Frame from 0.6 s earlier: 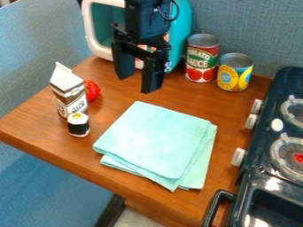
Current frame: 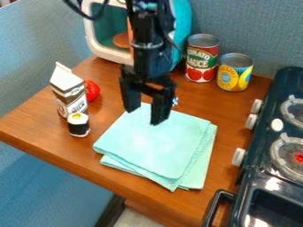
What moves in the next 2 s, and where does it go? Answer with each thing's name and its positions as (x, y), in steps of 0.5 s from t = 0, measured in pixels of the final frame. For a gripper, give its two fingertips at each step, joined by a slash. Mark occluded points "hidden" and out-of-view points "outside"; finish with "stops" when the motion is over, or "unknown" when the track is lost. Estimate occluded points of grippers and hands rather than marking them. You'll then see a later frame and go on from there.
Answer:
light turquoise folded cloth: (159, 145) (159, 145) (158, 145) (180, 122) (190, 111)
black robot gripper: (133, 110)/(158, 123) (145, 140)/(173, 153) (144, 148)/(170, 162) (166, 126)/(191, 138) (177, 116)/(201, 127)

